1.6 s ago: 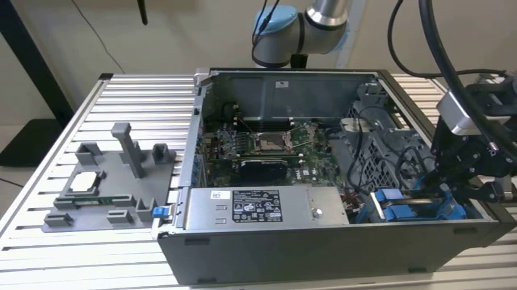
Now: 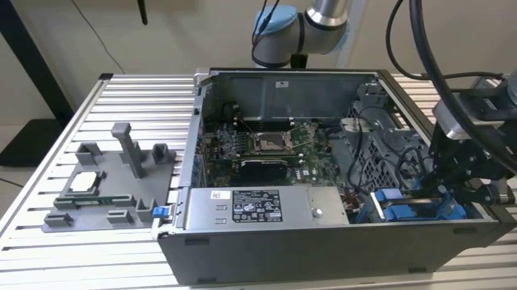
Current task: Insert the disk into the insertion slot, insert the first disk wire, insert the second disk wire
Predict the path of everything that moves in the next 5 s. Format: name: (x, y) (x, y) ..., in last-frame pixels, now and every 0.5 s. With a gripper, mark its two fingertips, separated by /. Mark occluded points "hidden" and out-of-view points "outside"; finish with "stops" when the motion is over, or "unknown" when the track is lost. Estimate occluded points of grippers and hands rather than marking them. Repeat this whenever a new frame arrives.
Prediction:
gripper: (429, 190)/(429, 190) (421, 161)/(448, 215) (422, 159)/(448, 213) (426, 153)/(454, 207) (430, 147)/(459, 202) (431, 146)/(460, 201) (431, 145)/(461, 200) (432, 143)/(461, 197) (432, 142)/(461, 196) (435, 140)/(465, 194) (438, 139)/(469, 192)

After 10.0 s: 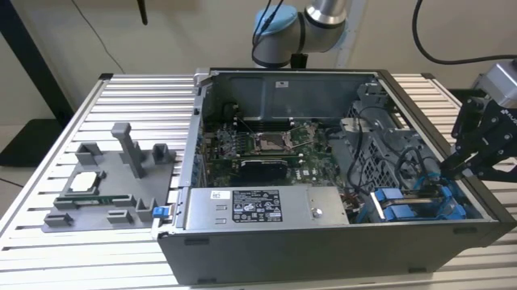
gripper: (442, 145)/(472, 196) (442, 145)/(472, 196) (442, 145)/(472, 196) (449, 173)/(449, 173) (449, 173)/(449, 173) (449, 172)/(449, 172) (450, 169)/(450, 169) (448, 167)/(448, 167) (446, 164)/(446, 164) (443, 162)/(443, 162) (440, 160)/(440, 160)

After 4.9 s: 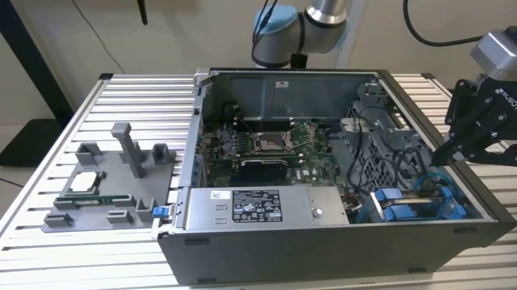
blue disk data cable: (434, 177) (433, 177) (431, 177) (429, 177) (428, 178) (427, 179) (427, 181) (426, 183) (426, 186) stops
gripper: (440, 161)/(440, 161) (437, 160)/(437, 160) (430, 160)/(430, 160) (424, 161)/(424, 161) (422, 163)/(422, 163) (421, 167)/(421, 167) (420, 171)/(420, 171) (420, 175)/(420, 175) (421, 180)/(421, 180) (421, 184)/(421, 184) (421, 187)/(421, 187)

